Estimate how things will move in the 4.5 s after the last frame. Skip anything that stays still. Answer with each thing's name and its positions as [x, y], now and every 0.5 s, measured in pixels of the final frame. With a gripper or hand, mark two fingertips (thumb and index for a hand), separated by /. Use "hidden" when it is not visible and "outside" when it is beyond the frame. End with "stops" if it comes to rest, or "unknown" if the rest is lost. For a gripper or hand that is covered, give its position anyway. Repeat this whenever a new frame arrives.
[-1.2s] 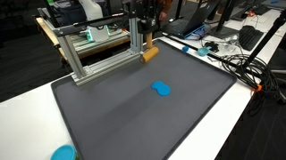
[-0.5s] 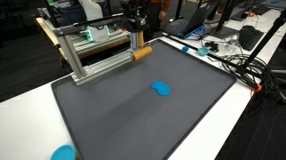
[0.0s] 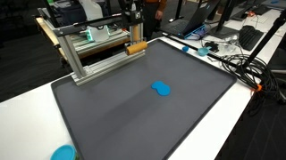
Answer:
wooden dough roller: [136, 43] [130, 40] [129, 40] [128, 41] [128, 40] [128, 35] [125, 33] [123, 33] stops
human hand: [156, 17]/[157, 20] [156, 18]/[157, 20] [155, 14]/[156, 17] [154, 12]/[155, 14] stops
gripper: [130, 22]/[138, 20] [124, 18]/[132, 16] [122, 20]/[130, 18] [122, 20]/[130, 19] [123, 20]/[130, 18] [123, 14]/[131, 13] [119, 12]/[127, 11] [118, 13]/[125, 12] [116, 13]/[125, 12] [112, 7]/[127, 6]

